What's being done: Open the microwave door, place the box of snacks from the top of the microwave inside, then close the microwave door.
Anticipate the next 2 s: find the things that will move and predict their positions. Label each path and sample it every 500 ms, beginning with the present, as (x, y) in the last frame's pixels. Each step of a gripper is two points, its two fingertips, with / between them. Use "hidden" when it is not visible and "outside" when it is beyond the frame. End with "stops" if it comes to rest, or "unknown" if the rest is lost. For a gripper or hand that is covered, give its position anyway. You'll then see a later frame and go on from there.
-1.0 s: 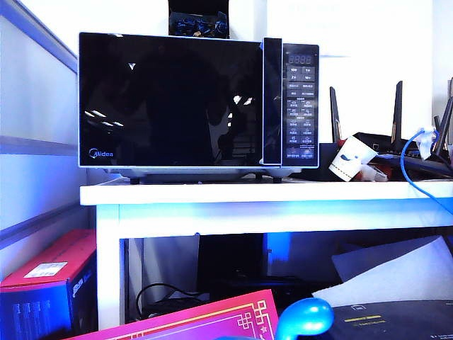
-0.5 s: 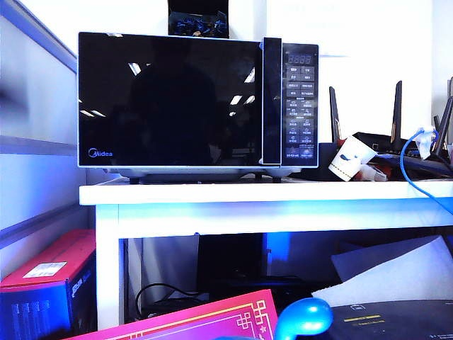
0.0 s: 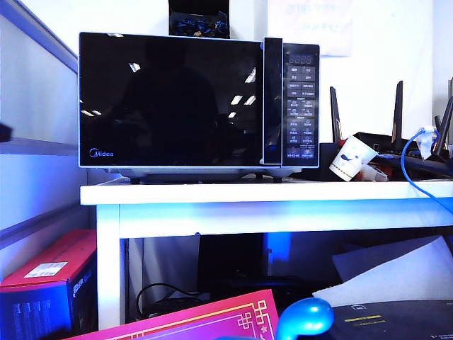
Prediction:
robot's left gripper: (30, 132)/(30, 132) outside stops
robot's right gripper: outside outside (448, 142)/(449, 142) (448, 143)/(448, 143) outside

